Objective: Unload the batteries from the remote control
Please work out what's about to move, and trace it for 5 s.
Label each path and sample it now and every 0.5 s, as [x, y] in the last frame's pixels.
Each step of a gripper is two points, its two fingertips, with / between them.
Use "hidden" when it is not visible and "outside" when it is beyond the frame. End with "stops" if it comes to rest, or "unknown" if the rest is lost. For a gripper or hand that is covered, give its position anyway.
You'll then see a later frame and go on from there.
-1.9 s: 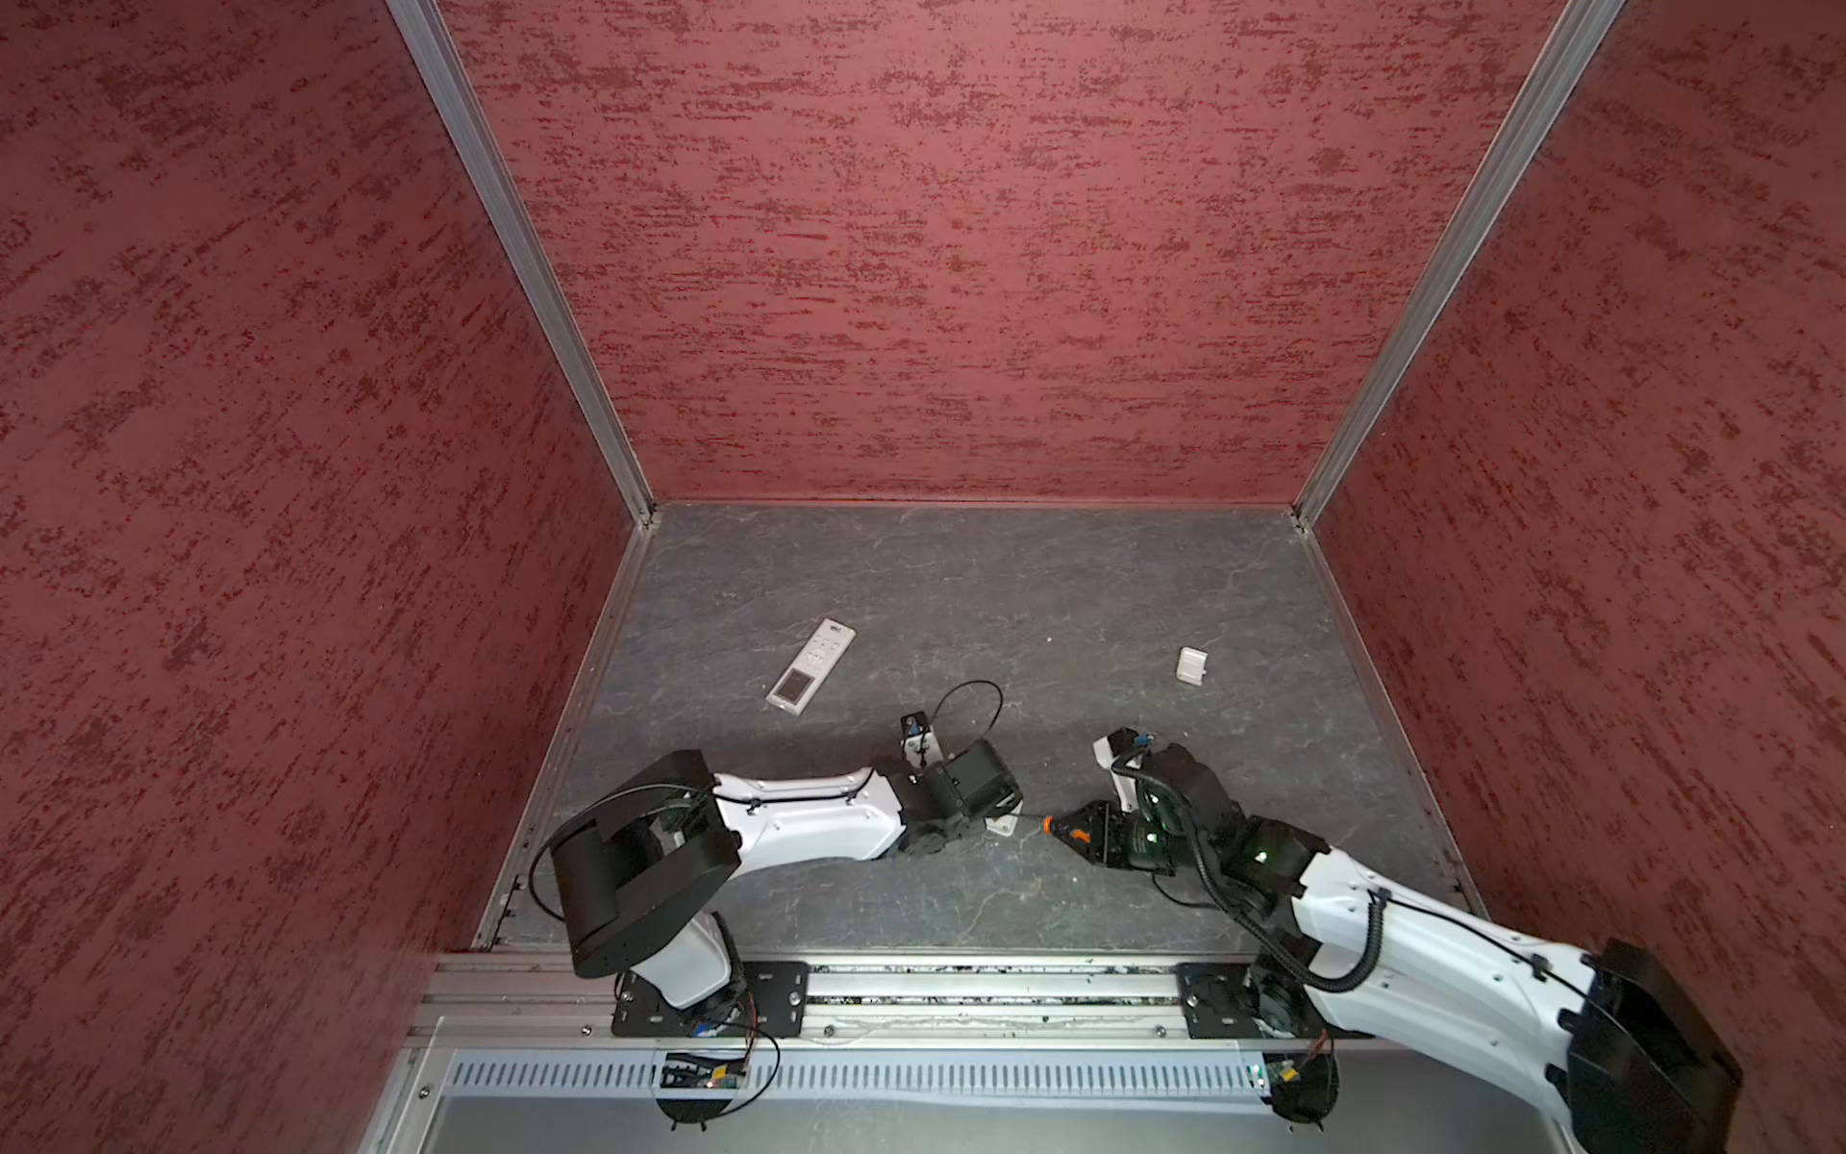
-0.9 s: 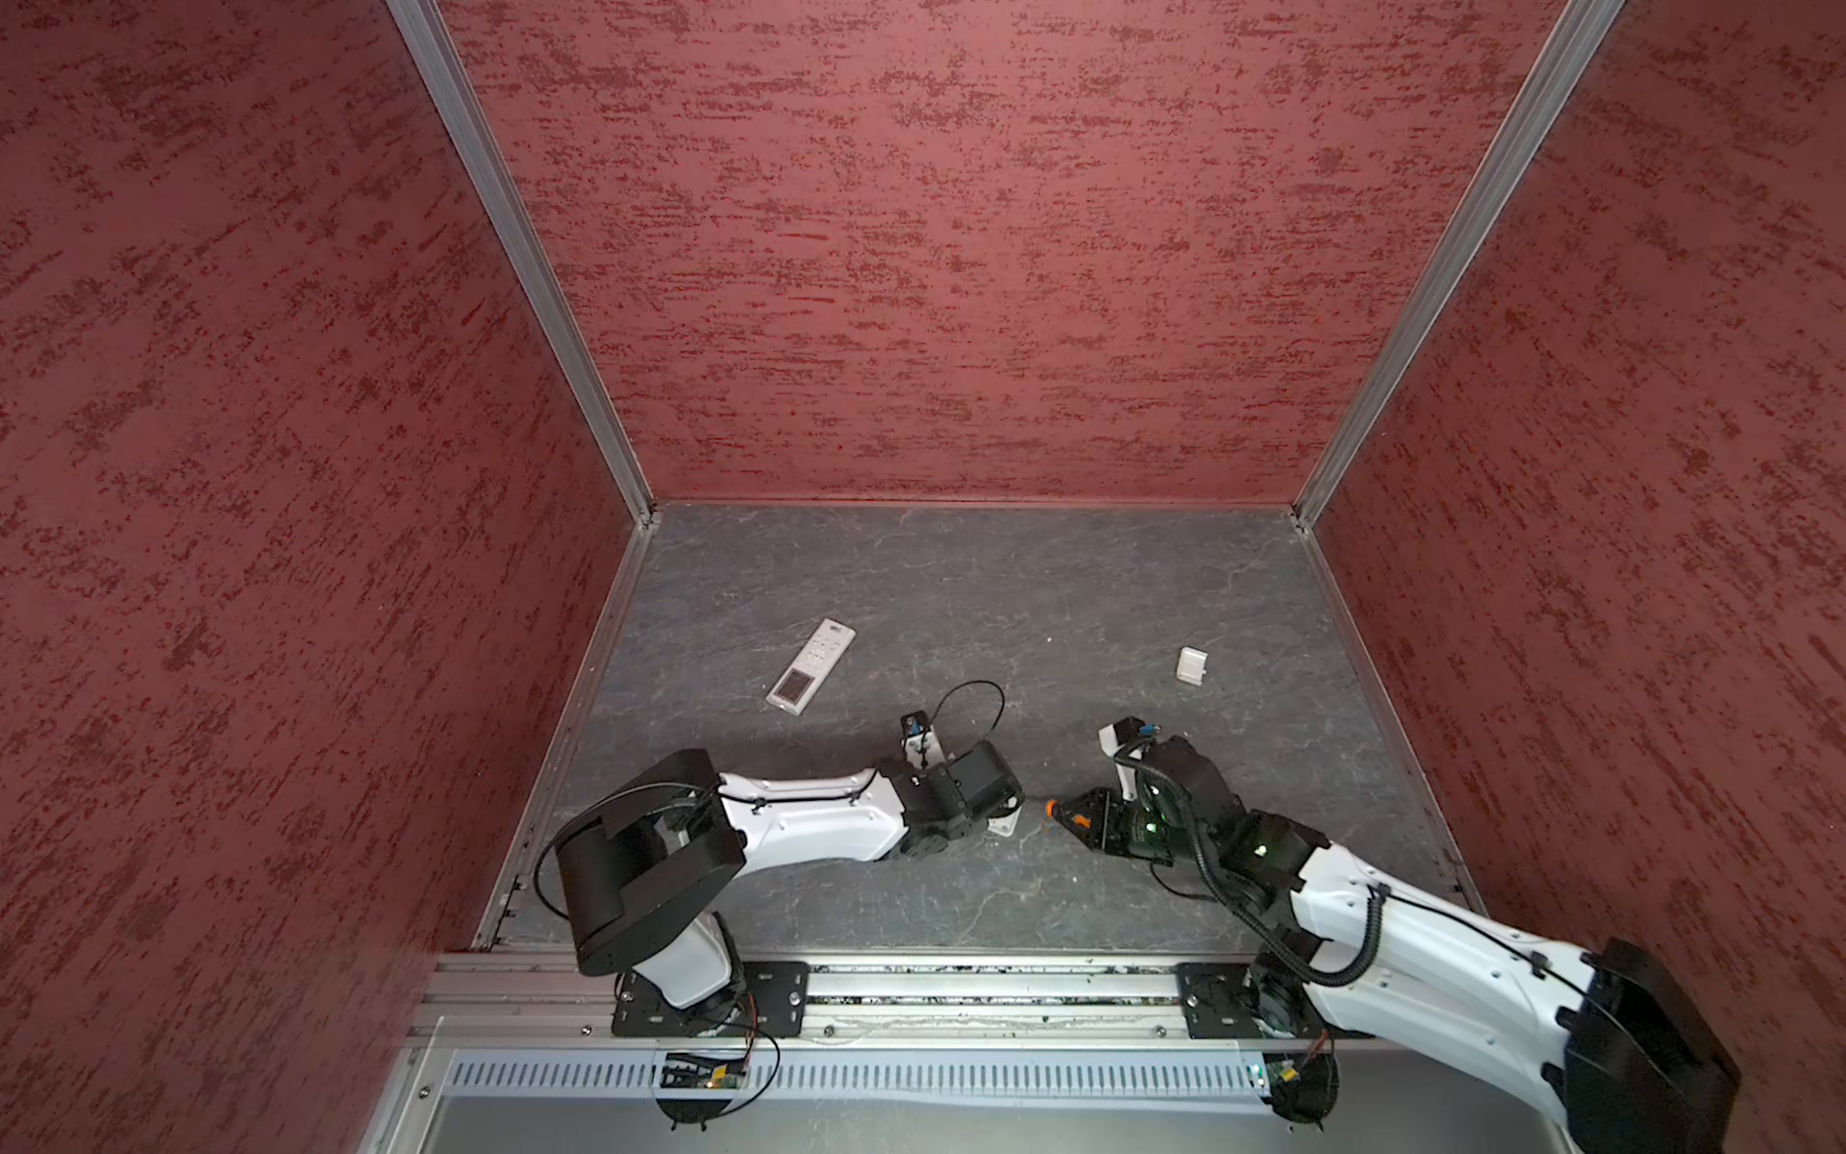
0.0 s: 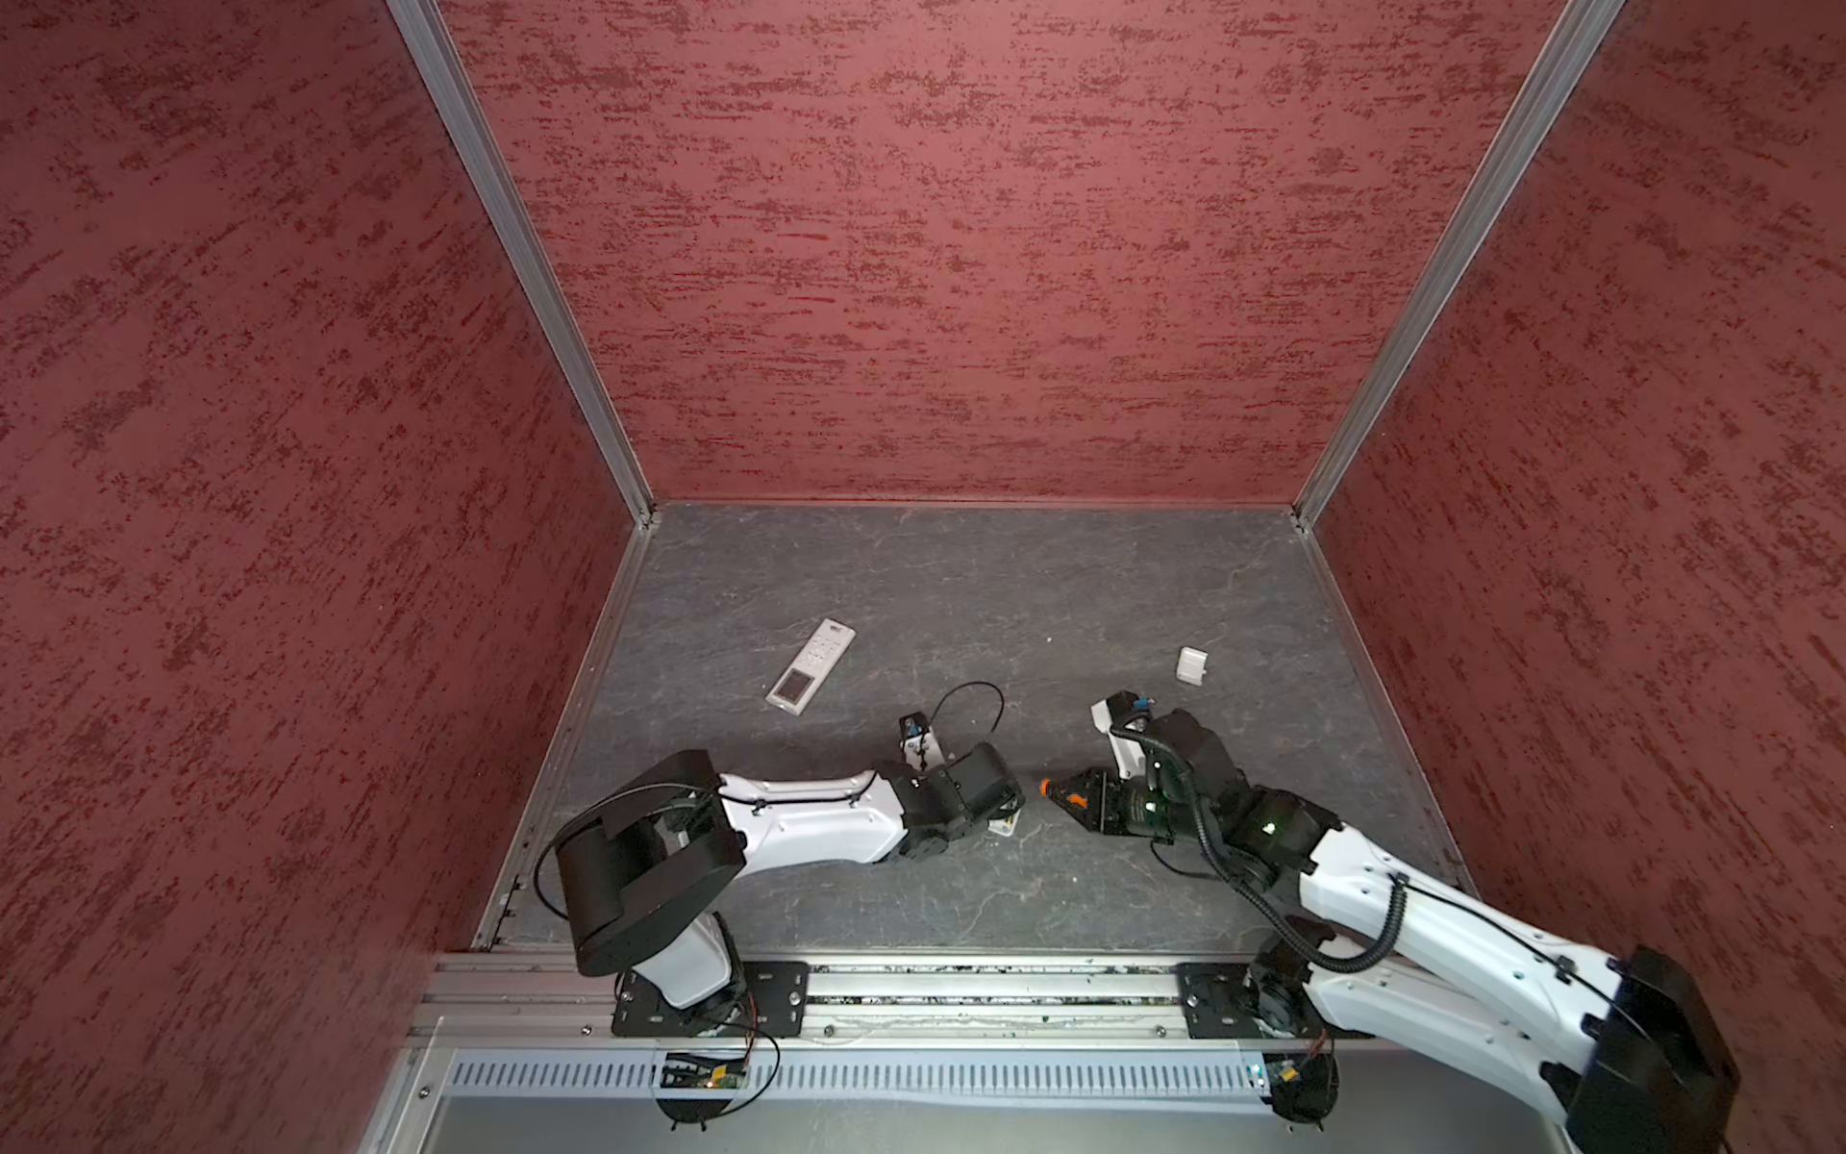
orange and black screwdriver: [1053, 790] [1056, 817] [1058, 835] [1058, 830] [1059, 827] [1061, 826] [1065, 810] [1075, 783] [1087, 757] [1098, 750] [1105, 747]
small dark battery: hidden hidden hidden hidden hidden hidden [989, 707] [965, 693] [927, 673] [905, 662] [887, 657]
robot's left gripper: [934, 814]/[968, 804] [934, 814]/[967, 804] [934, 814]/[967, 804] [935, 814]/[967, 804] [936, 814]/[968, 805] [936, 814]/[967, 805] [936, 815]/[968, 805] [935, 815]/[967, 804] [917, 832]/[947, 824] [934, 862]/[956, 858] [965, 830]/[984, 825]
robot's right gripper: [1051, 795]/[1061, 796] [1057, 841]/[1067, 842] [1058, 839]/[1067, 839] [1059, 833]/[1068, 834] [1061, 828]/[1070, 829] [1061, 823]/[1070, 824] [1067, 804]/[1076, 806] [1071, 787]/[1080, 789] [1087, 759]/[1097, 761] [1095, 753]/[1105, 755] [1104, 748]/[1113, 751]

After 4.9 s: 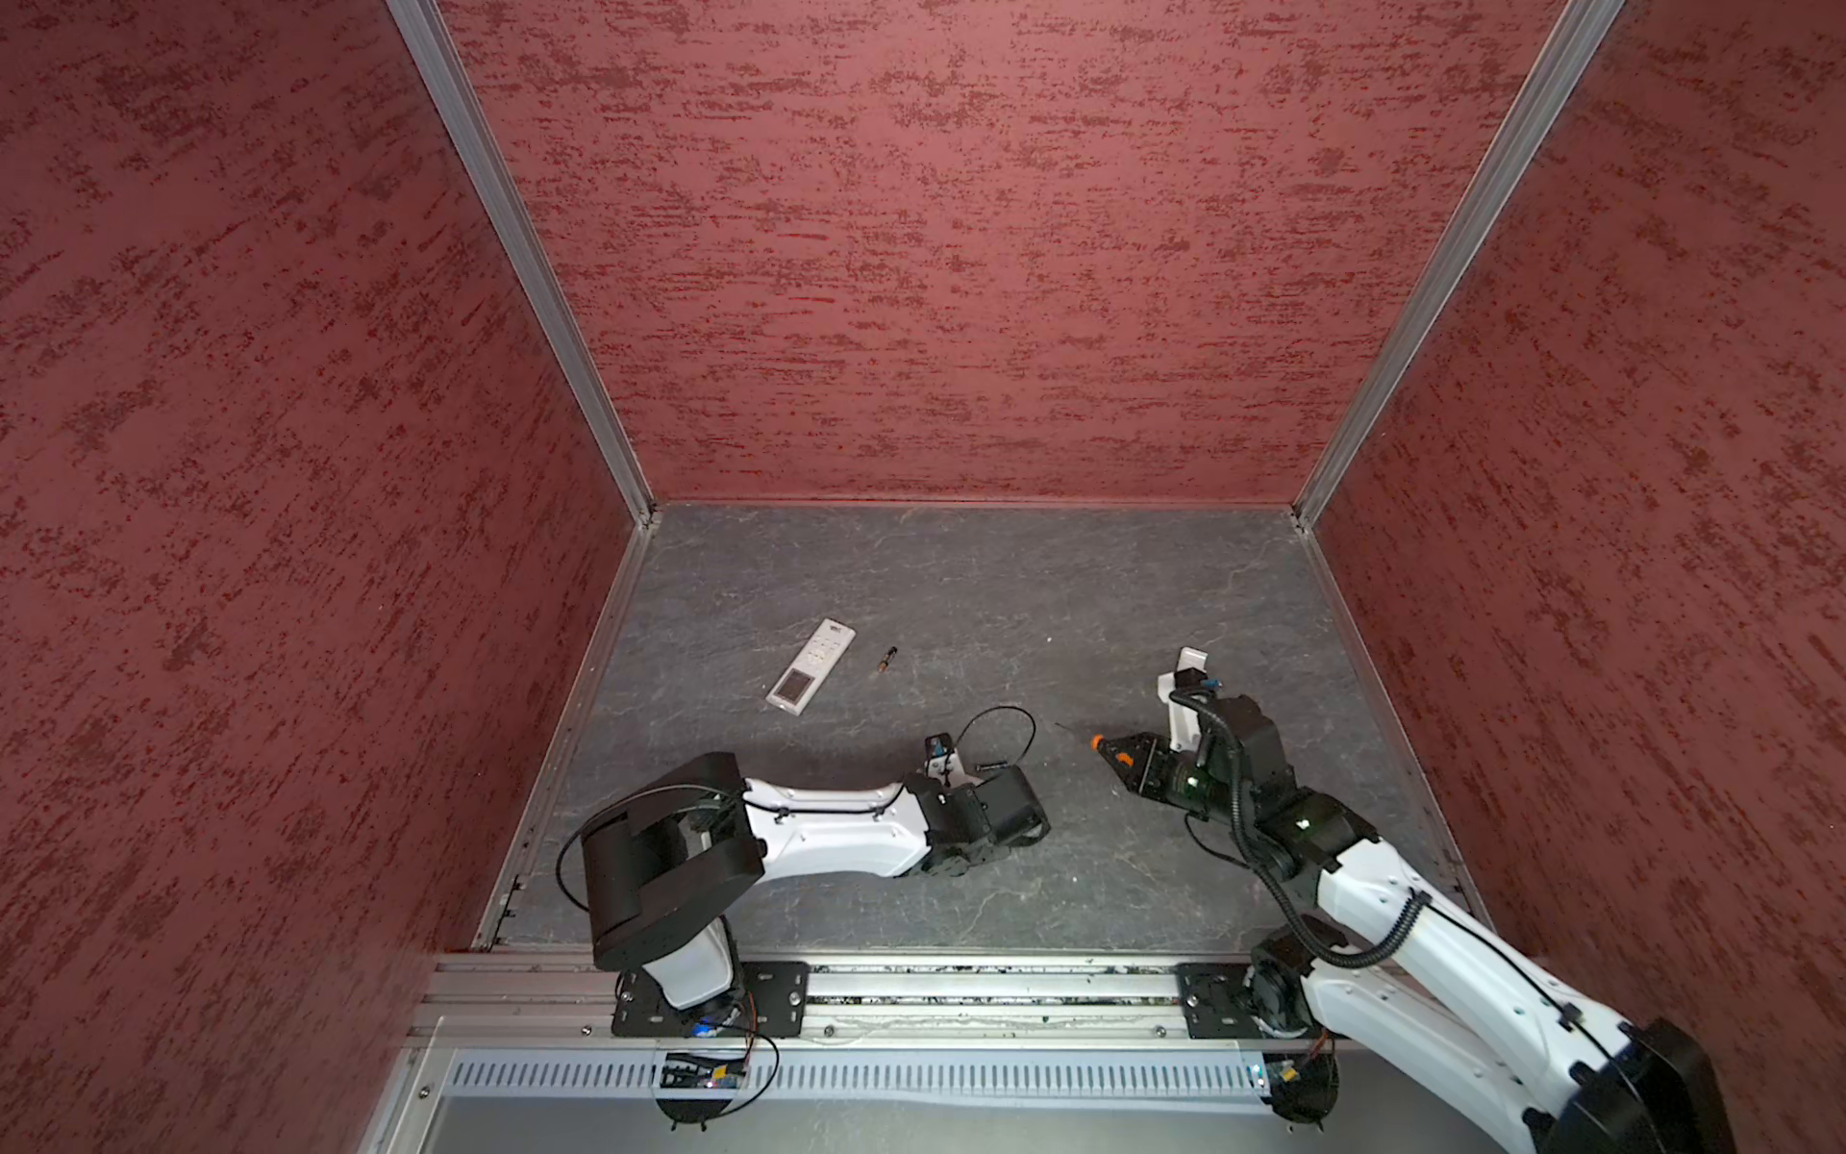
orange and black screwdriver: [1105, 747] [1109, 745] [1111, 744] [1109, 730] [1102, 720] [1099, 723] [1060, 768] [1013, 784] [988, 786] [972, 788] [972, 788]
robot's left gripper: [962, 837]/[981, 832] [971, 800]/[989, 795] [966, 763]/[984, 758] [968, 741]/[991, 735] [970, 779]/[1005, 773] [959, 789]/[995, 781] [931, 785]/[970, 775] [838, 740]/[888, 721] [800, 688]/[858, 682] [788, 650]/[842, 653] [797, 651]/[848, 655]

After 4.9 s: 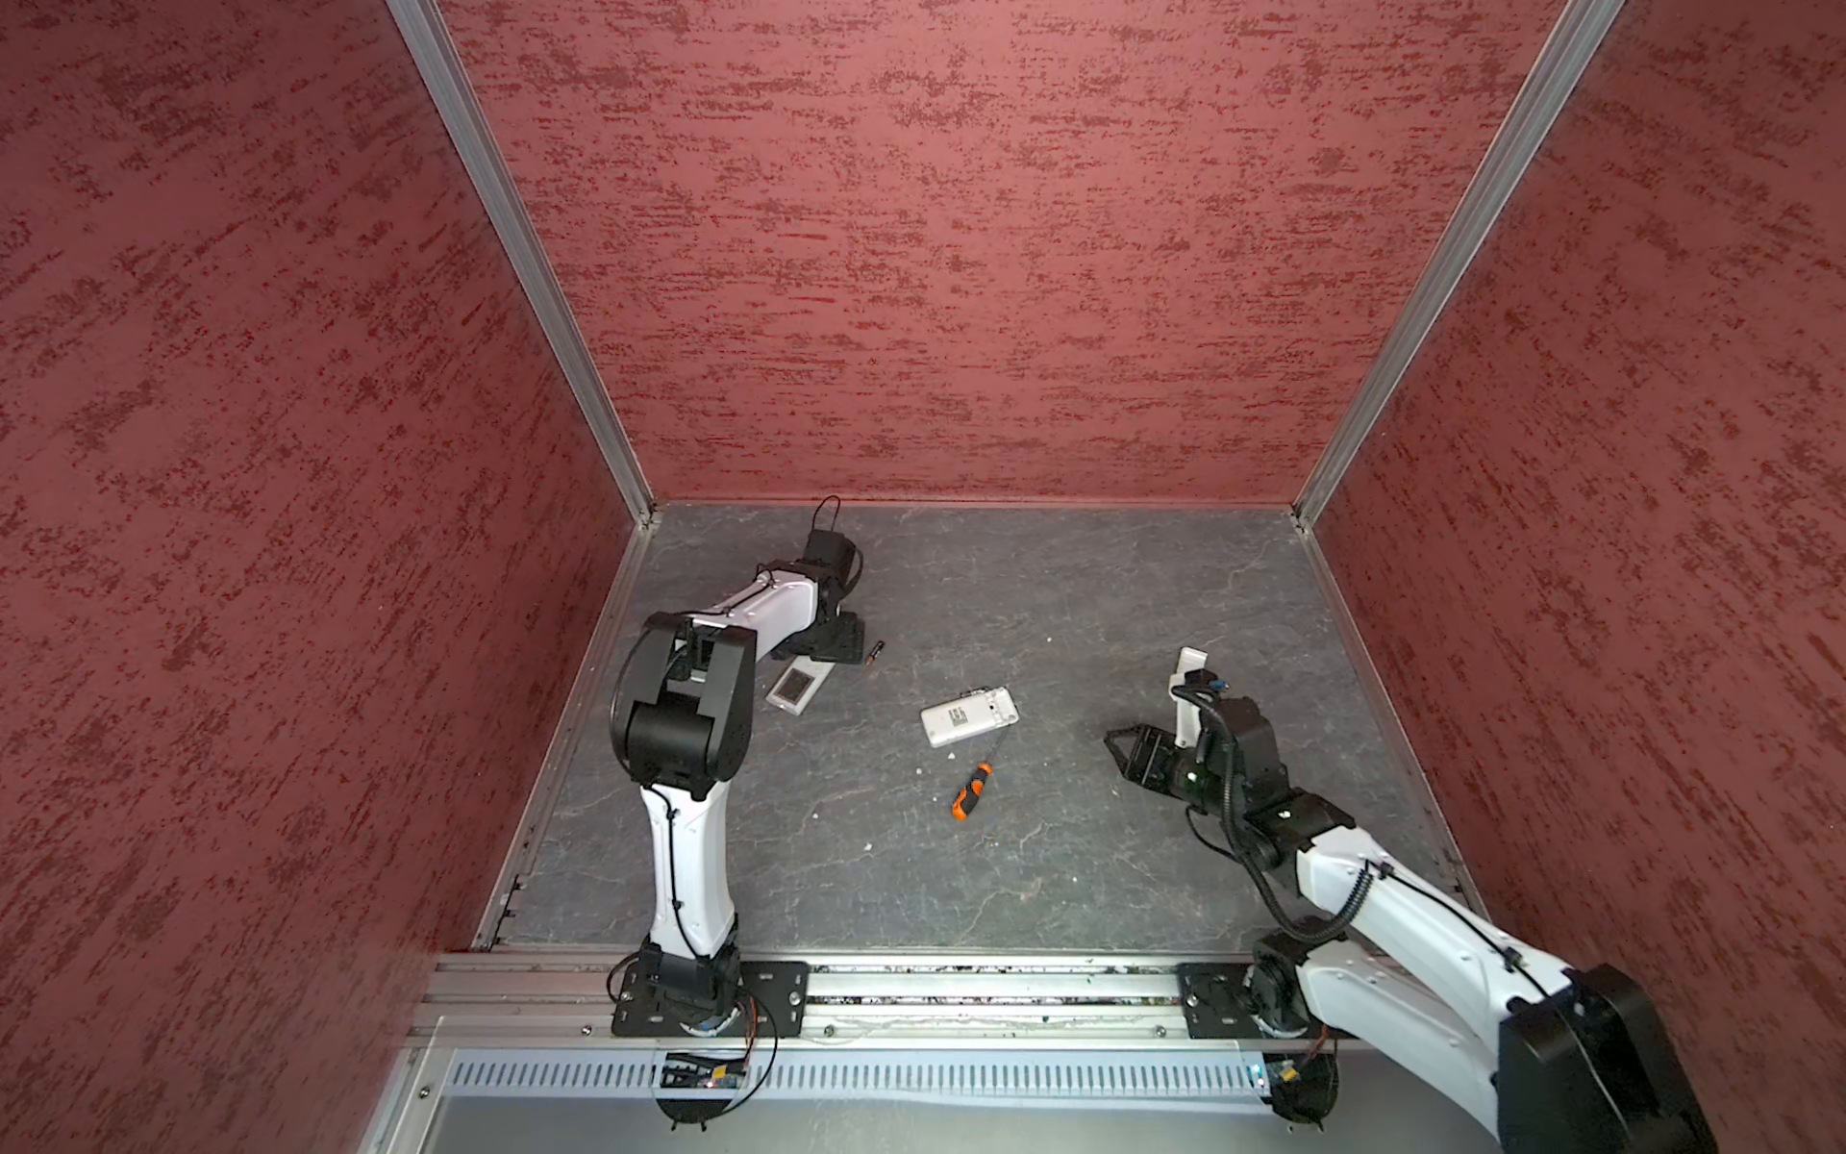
white remote control with display: [811, 666] [812, 676] [814, 686] [816, 695] hidden hidden hidden hidden hidden hidden [1021, 698]
robot's left gripper: [796, 649]/[847, 653] [787, 692]/[837, 694] [801, 706]/[831, 706] [805, 727]/[840, 728] [834, 756]/[872, 756] [921, 762]/[959, 772] [979, 750]/[1017, 763] [985, 748]/[1024, 765] [987, 748]/[1026, 765] [1001, 745]/[1022, 754] [942, 733]/[978, 730]
robot's right gripper: [1106, 737]/[1135, 747] [1102, 728]/[1130, 738] [1107, 722]/[1134, 731] [1103, 701]/[1131, 708] [1072, 686]/[1097, 692] [1037, 662]/[1055, 669] [1029, 667]/[1047, 674] [1032, 668]/[1051, 675] [1026, 662]/[1039, 667] [1027, 663]/[1031, 665] [1039, 652]/[1043, 653]

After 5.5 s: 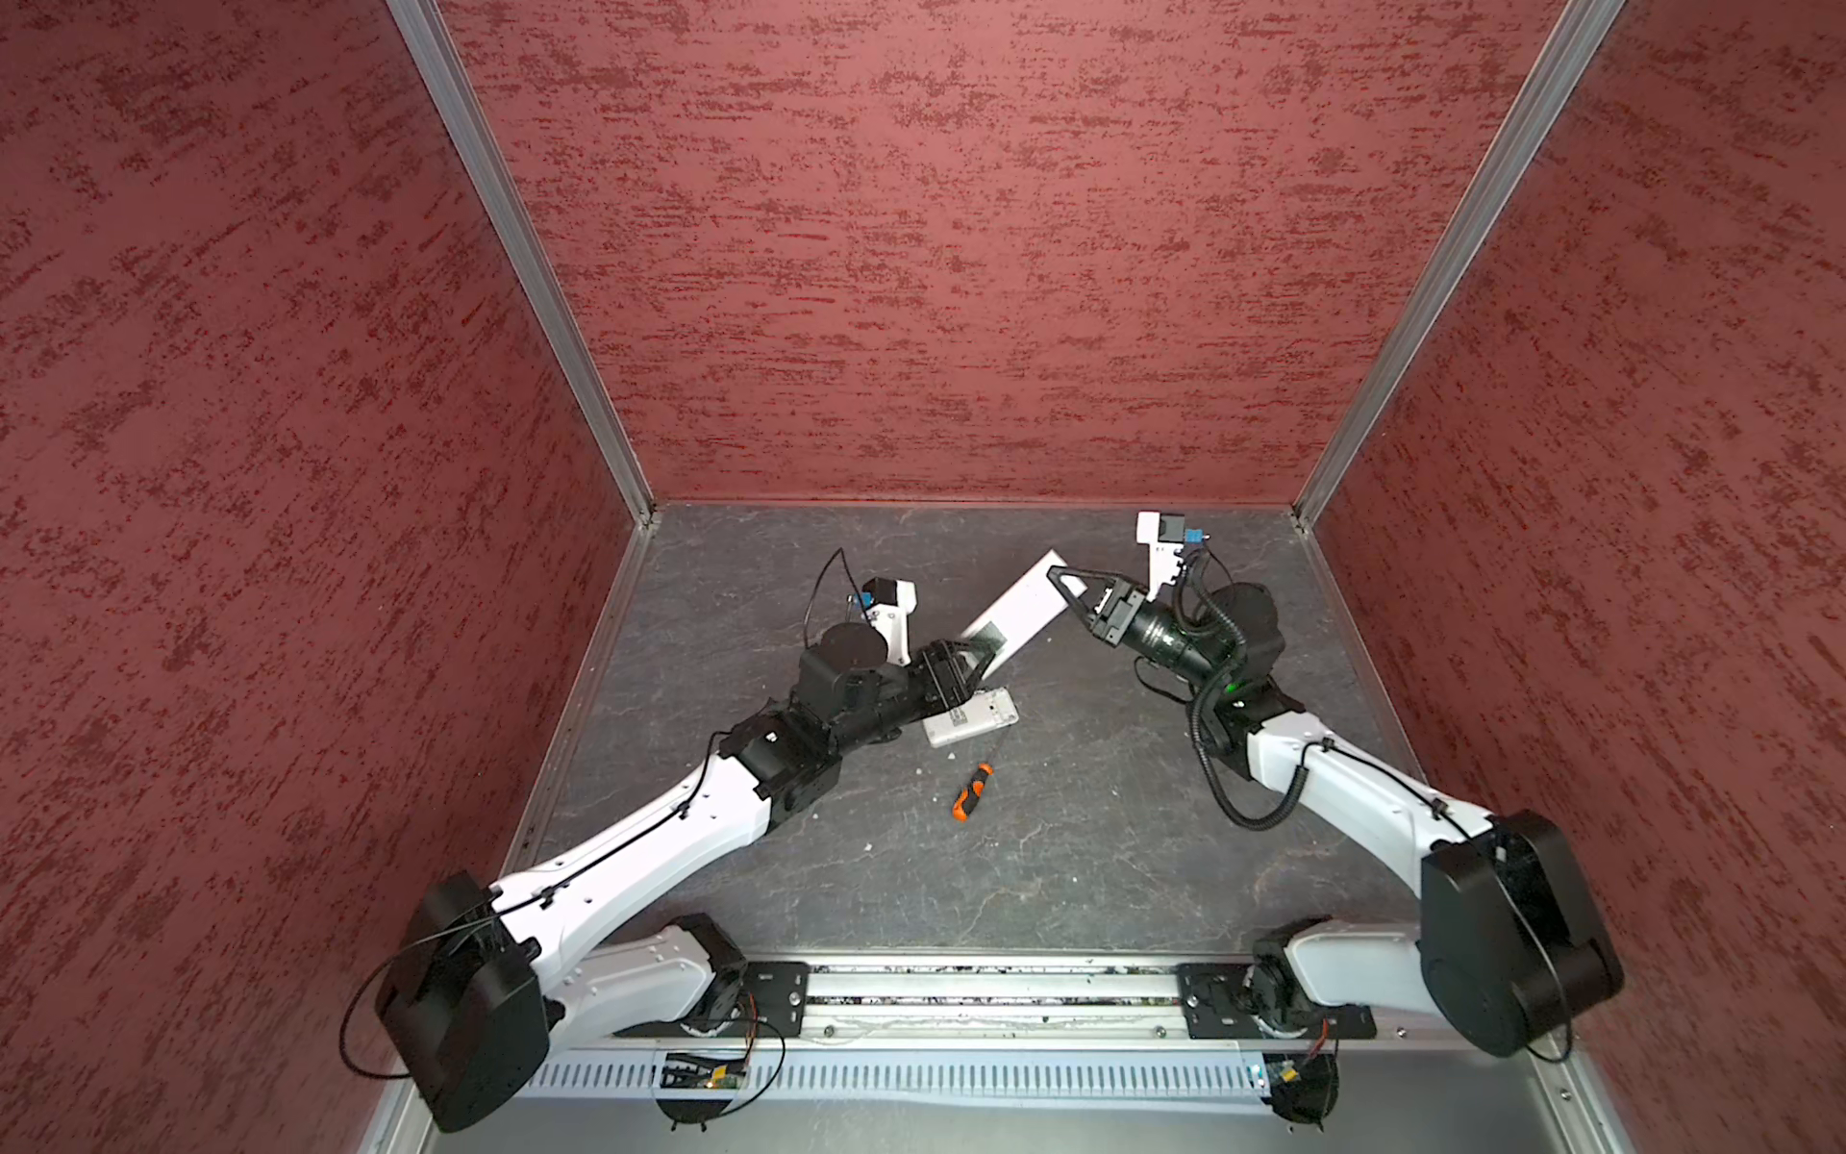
white remote control with display: [1012, 615] [1033, 558] [1045, 533] [1056, 524] [1059, 524] [1056, 531] [1049, 550] [1061, 591] [1077, 586] stops
robot's left gripper: [966, 658]/[992, 649] [968, 583]/[991, 572] [1002, 544]/[1015, 536] [1018, 529]/[1024, 525] [1030, 522]/[1034, 519] [1021, 530]/[1027, 528] [1036, 561]/[1049, 568] [1068, 604]/[1074, 613] [1082, 601]/[1085, 607] stops
robot's right gripper: [1054, 566]/[1057, 566] [1094, 495]/[1094, 498] [1097, 488]/[1095, 492] [1105, 479]/[1102, 483] [1108, 476]/[1104, 482] [1102, 491]/[1102, 506] [1113, 512]/[1132, 534] [1106, 553]/[1130, 580] [1121, 549]/[1146, 574] [1105, 531]/[1125, 550] [1085, 534]/[1098, 548]

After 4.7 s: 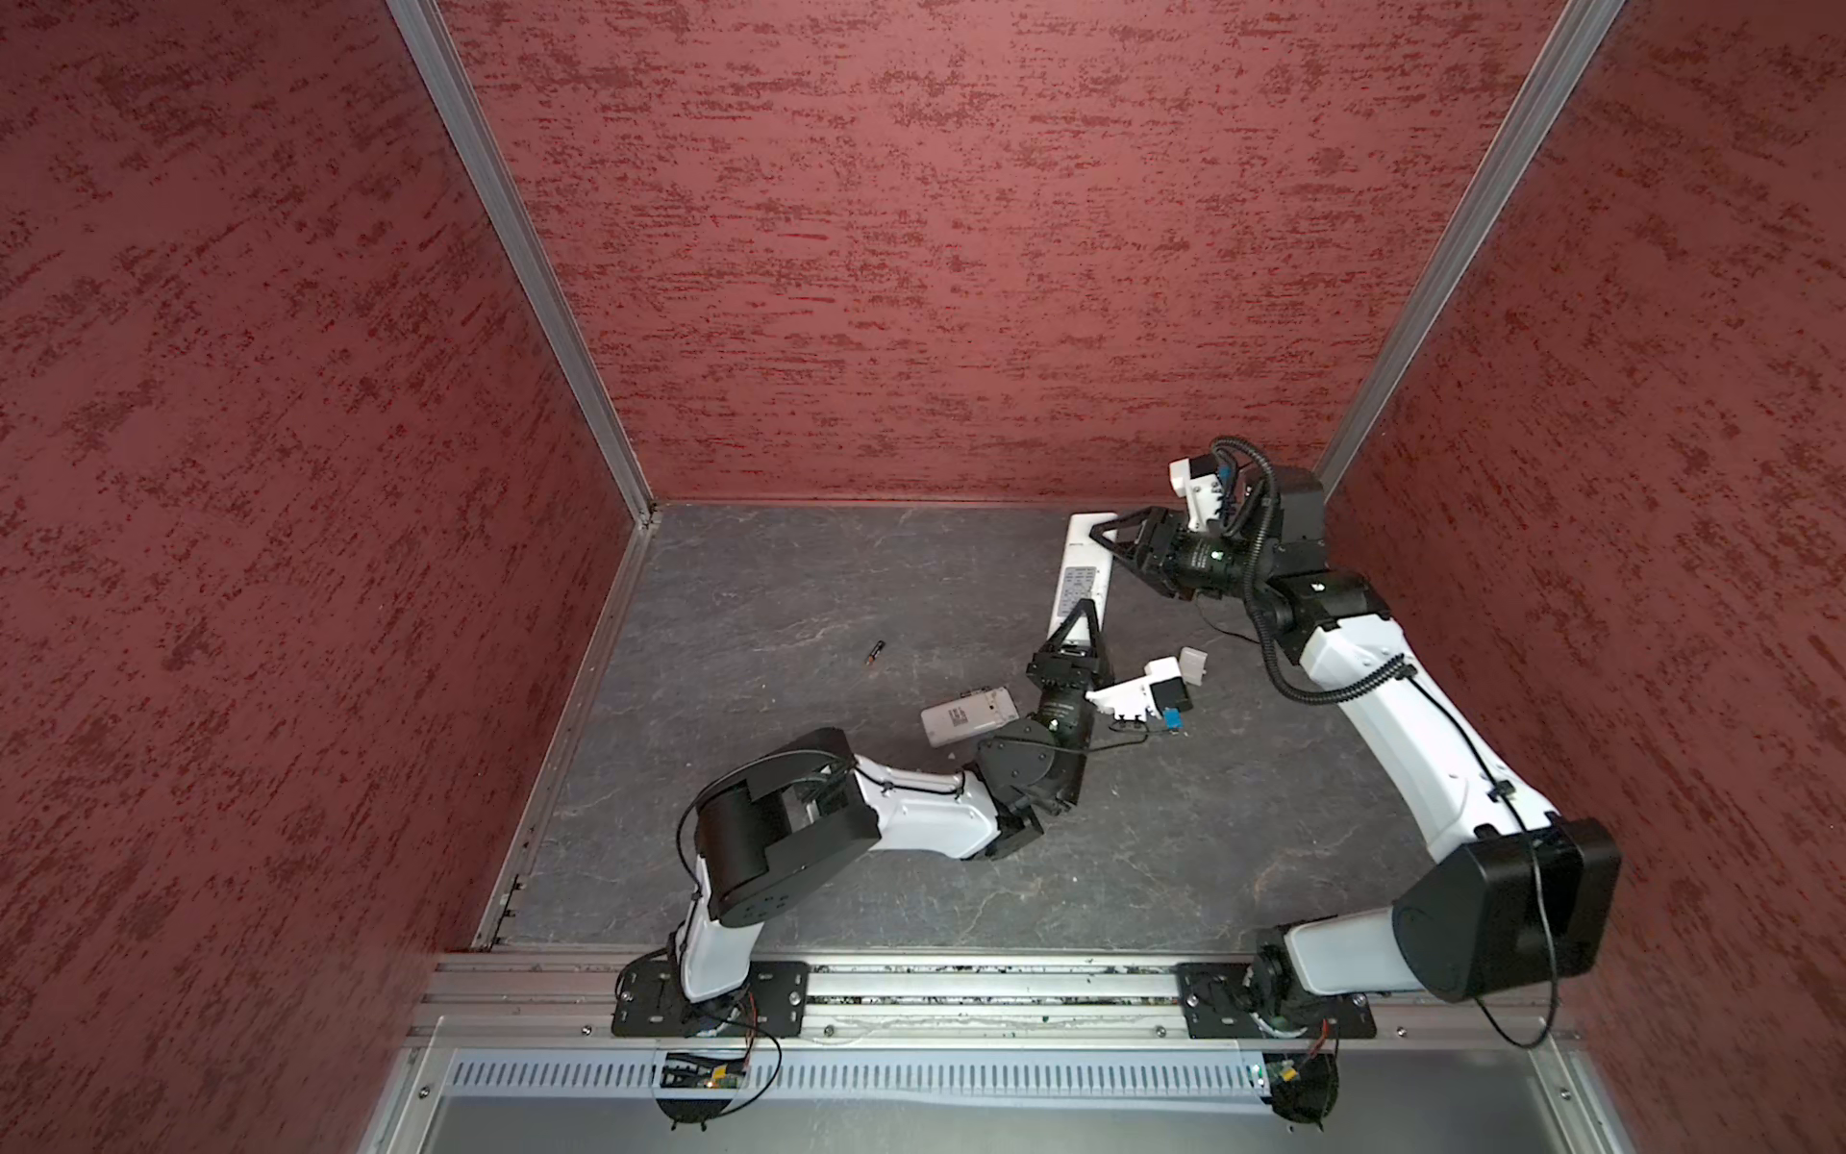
white remote control with display: [1082, 580] [1082, 589] [1084, 585] [1086, 578] [1106, 568] [1119, 556] [1100, 527] [1086, 520] [1079, 522] [1066, 523] [1005, 553]
white battery cover: [1090, 534] [1090, 539] [1090, 535] [1093, 529] [1122, 519] [1144, 507] [1138, 484] [1126, 479] [1119, 478] [1106, 481] [1044, 520]
robot's left gripper: [1090, 601]/[1094, 607] [1092, 606]/[1097, 612] [1091, 603]/[1096, 609] [1081, 592]/[1108, 617] [992, 577]/[1045, 594] [995, 606]/[1025, 602] [1035, 579]/[1058, 575] [1054, 552]/[1074, 549] [1059, 536]/[1066, 535] [1047, 535]/[1052, 533] [984, 557]/[988, 554]
robot's right gripper: [1096, 530]/[1113, 548] [1076, 540]/[1085, 549] [1074, 538]/[1079, 544] [1076, 524]/[1080, 530] [1118, 488]/[1121, 494] [1135, 502]/[1135, 506] [1127, 471]/[1126, 475] [1112, 470]/[1109, 474] [1103, 472]/[1100, 476] [1092, 479]/[1086, 491] [1071, 533]/[1092, 545]

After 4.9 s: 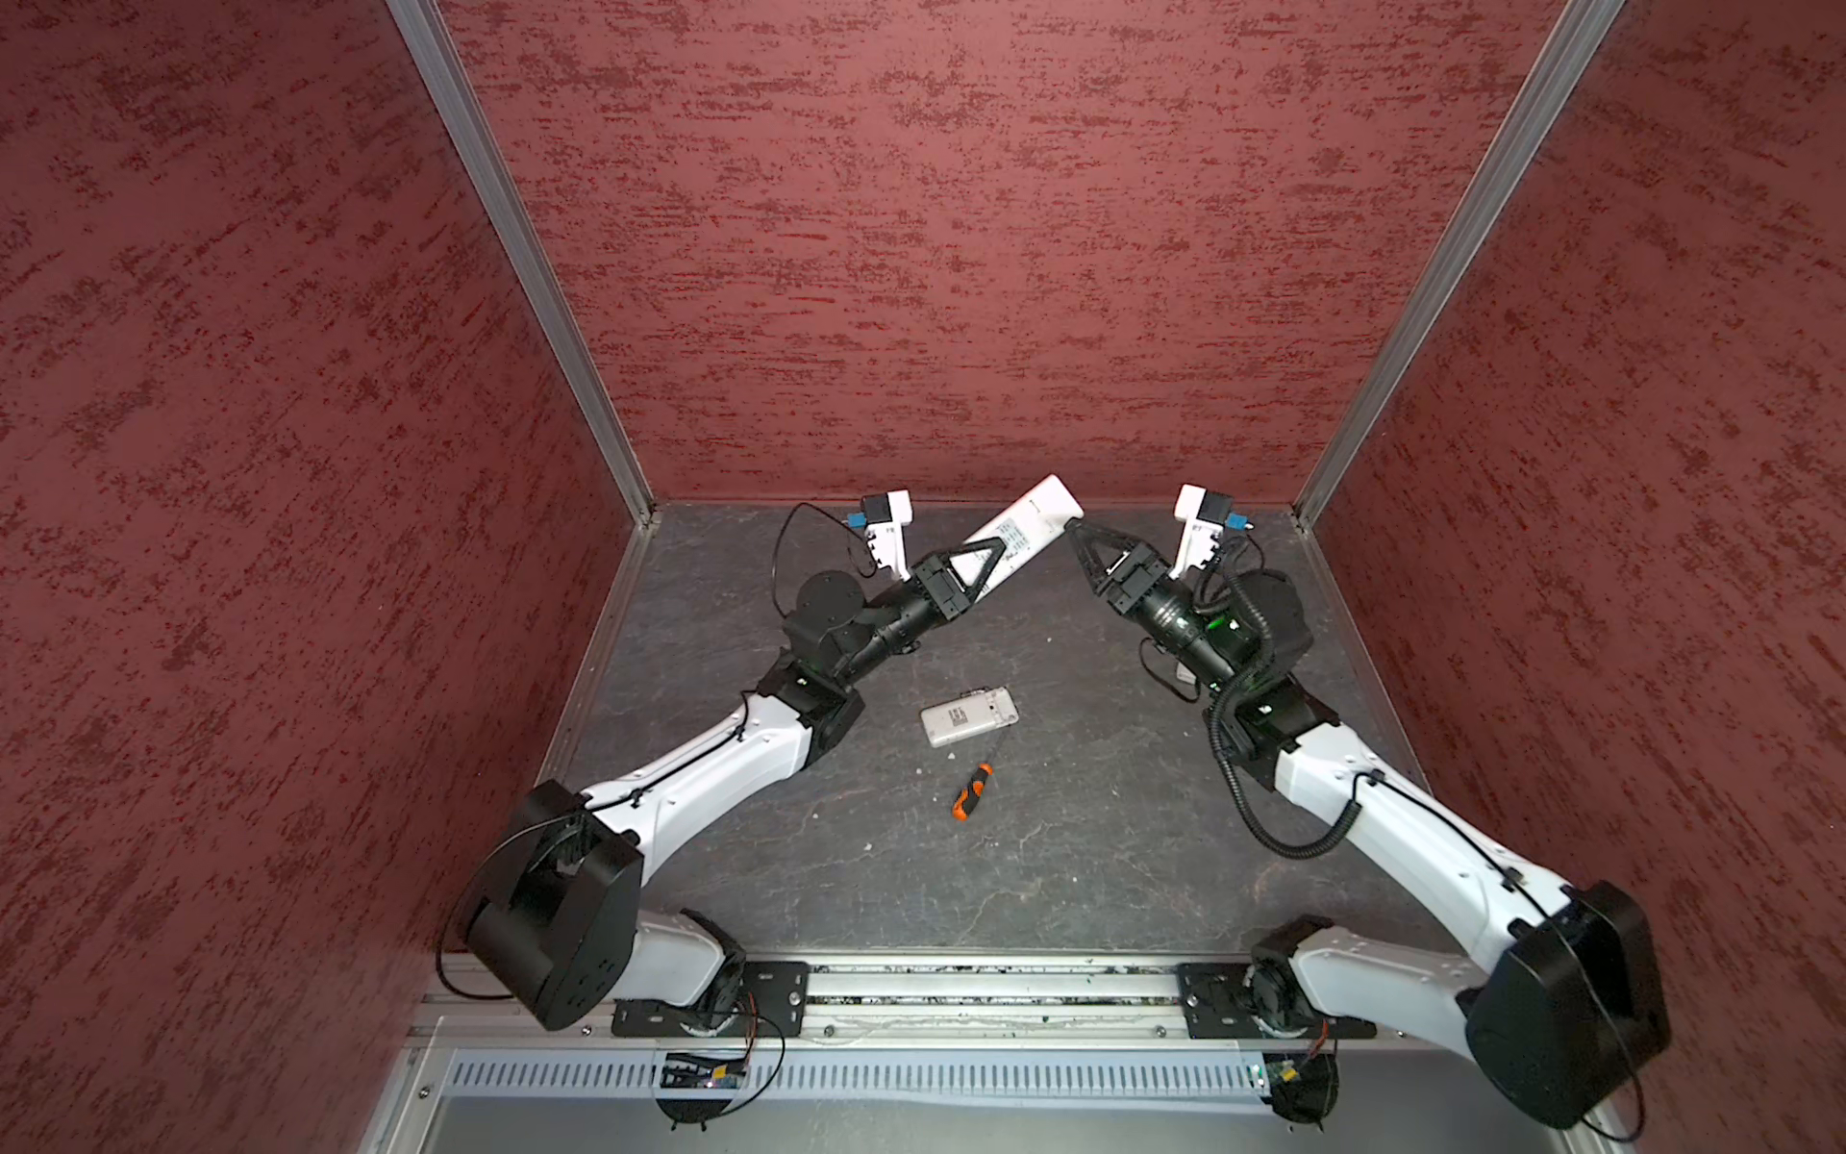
white remote control with display: [1015, 537] [966, 617] [978, 643] [989, 659] [994, 655] [989, 657] [984, 661] [984, 664] [984, 666] [981, 671] [982, 695]
white battery cover: [1053, 502] [1010, 594] [1025, 625] [1037, 645] [1041, 640] [1037, 640] [1033, 646] [1033, 646] [1033, 649] [1030, 645] [1049, 634]
robot's left gripper: [997, 546]/[1001, 543] [946, 620]/[949, 616] [951, 649]/[954, 645] [971, 659]/[975, 655] [979, 656]/[982, 653] [973, 657]/[976, 654] [966, 668]/[970, 665] stops
robot's right gripper: [1072, 521]/[1087, 535] [1085, 600]/[1114, 609] [1063, 616]/[1083, 617] [1030, 636]/[1048, 632] [1026, 648]/[1044, 643] [1029, 642]/[1042, 640] [1026, 648]/[1036, 647] [1027, 649]/[1038, 646] [1030, 648]/[1041, 644] [1035, 641]/[1038, 640] [1046, 628]/[1049, 628]

